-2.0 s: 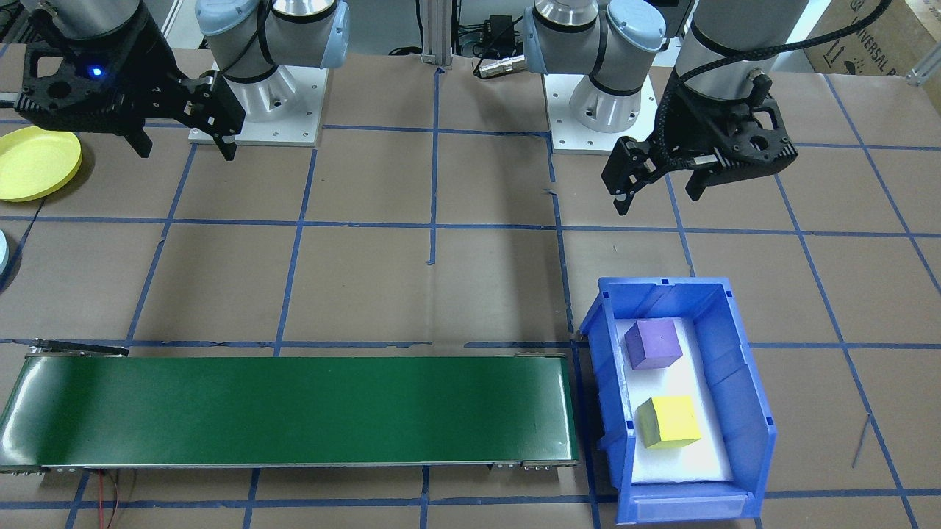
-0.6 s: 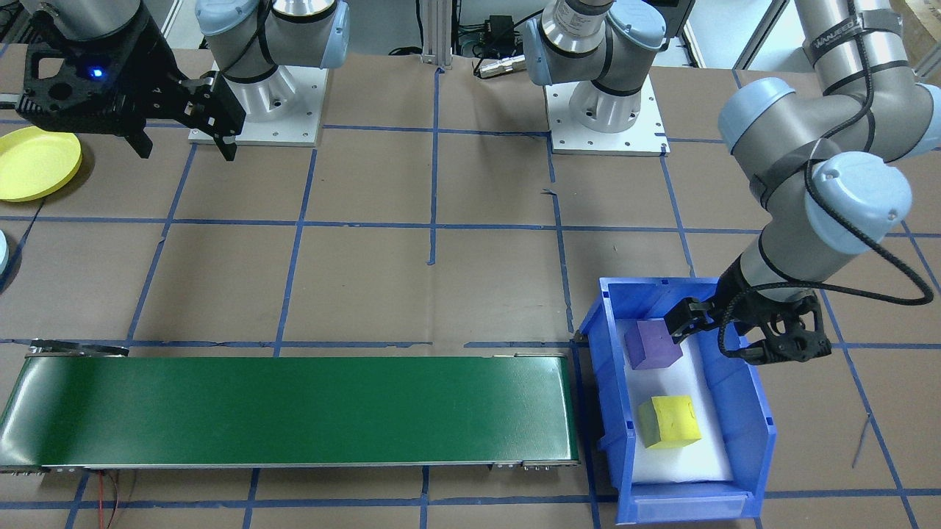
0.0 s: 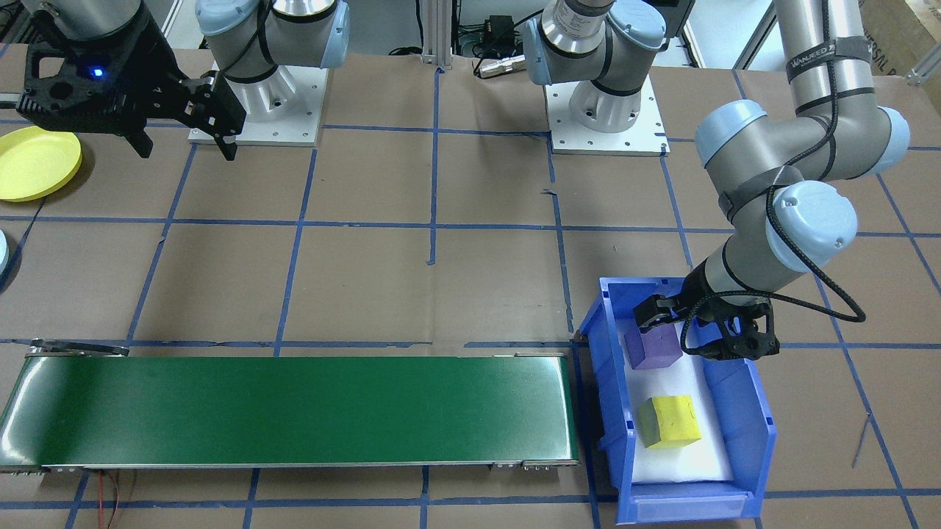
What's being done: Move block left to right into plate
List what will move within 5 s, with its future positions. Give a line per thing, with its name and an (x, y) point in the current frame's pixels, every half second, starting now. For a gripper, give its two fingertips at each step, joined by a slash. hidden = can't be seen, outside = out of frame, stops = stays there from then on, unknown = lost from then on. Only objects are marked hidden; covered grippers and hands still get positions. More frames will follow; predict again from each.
purple block: (653, 344) (655, 346) (658, 348) (654, 313) (633, 288) (569, 338) (505, 389) (479, 390) (455, 390) (431, 389) (406, 389)
right gripper: (644, 329)/(703, 353) (647, 337)/(696, 358) (649, 346)/(690, 363) (639, 310)/(686, 312) (611, 281)/(666, 272) (546, 329)/(598, 327) (482, 377)/(529, 383) (547, 389)/(601, 394) (618, 400)/(678, 404) (659, 410)/(720, 418) (648, 418)/(701, 439)

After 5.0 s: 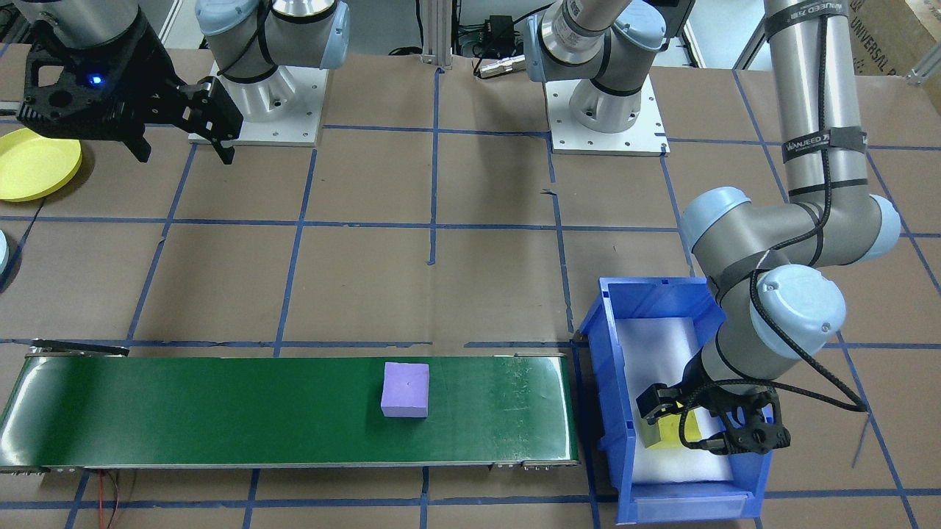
purple block: (404, 389) (381, 390) (357, 390) (334, 391) (310, 391) (286, 391) (262, 391) (237, 392) (211, 392) (187, 393) hidden
yellow block: (669, 422) (653, 398) (637, 375) (618, 356) (570, 370) (523, 384) (489, 391) (465, 390) (441, 390) (417, 389) (393, 390)
left gripper: (228, 163)/(143, 160) (212, 167)/(128, 163) (195, 170)/(113, 166) (177, 182)/(97, 179) (142, 253)/(69, 256) (107, 324)/(42, 333) (112, 360)/(51, 372) (151, 366)/(92, 378) (190, 373)/(133, 384) (203, 381)/(145, 390) outside
right gripper: (647, 419)/(700, 441) (635, 396)/(686, 406) (623, 373)/(671, 371) (609, 353)/(655, 342) (572, 358)/(628, 348) (536, 362)/(601, 354) (539, 333)/(608, 322) (576, 274)/(645, 258) (612, 214)/(681, 193) (625, 194)/(691, 177) (623, 194)/(688, 184)

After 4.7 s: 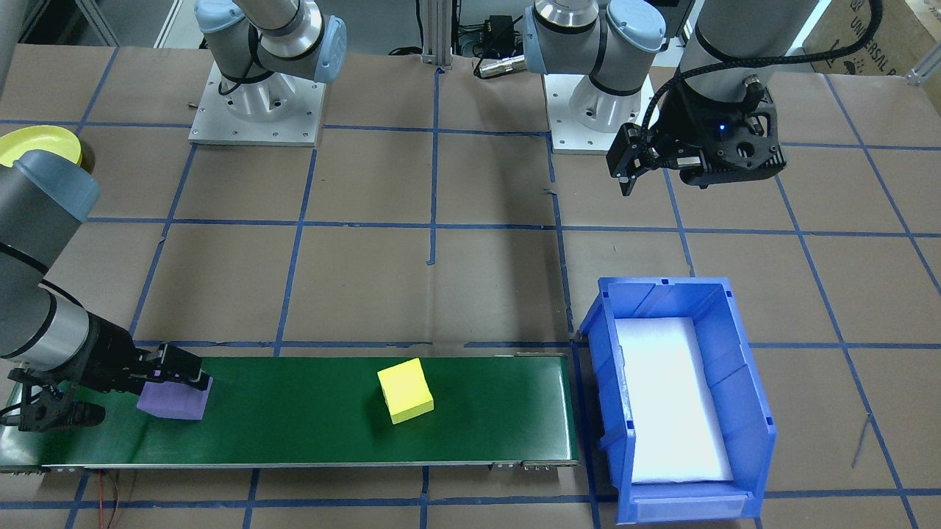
yellow block: (406, 389) (381, 390) (357, 390) (332, 391) (307, 391) (282, 391) (257, 391) (233, 392) (210, 392) (182, 391) (147, 388)
left gripper: (203, 385)/(144, 392) outside outside outside outside outside outside (90, 349)/(15, 370) (149, 359)/(79, 386) (179, 368)/(113, 393) (160, 373)/(98, 388)
right gripper: (625, 194)/(690, 182) (621, 195)/(686, 185) (617, 196)/(683, 188) (613, 197)/(681, 191) (612, 200)/(679, 194) (611, 203)/(677, 197) stops

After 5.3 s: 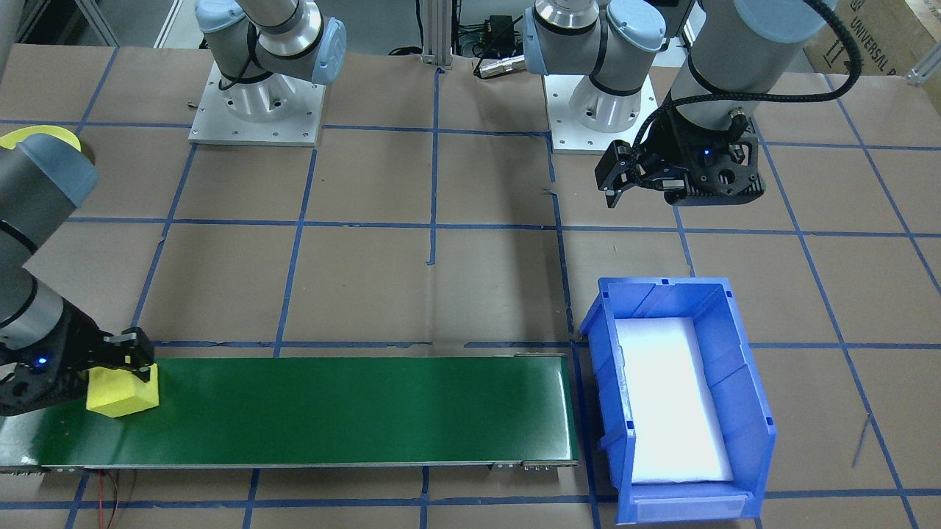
yellow block: (124, 386) (40, 304) (4, 237) (6, 183) (10, 143) (22, 145) (33, 148) stops
left gripper: (147, 376)/(88, 385) (54, 297)/(27, 305) (14, 232)/(0, 240) (15, 179)/(0, 185) (17, 140)/(0, 145) (20, 142)/(0, 148) (24, 145)/(0, 150) (84, 156)/(13, 155) (173, 169)/(87, 166) (233, 177)/(146, 176) (241, 176)/(154, 178)
right gripper: (609, 207)/(675, 203) (609, 207)/(675, 203) (611, 202)/(679, 198) (614, 192)/(687, 189) (616, 185)/(692, 182) (615, 184)/(692, 182) (615, 184)/(691, 182) (612, 189)/(688, 187) stops

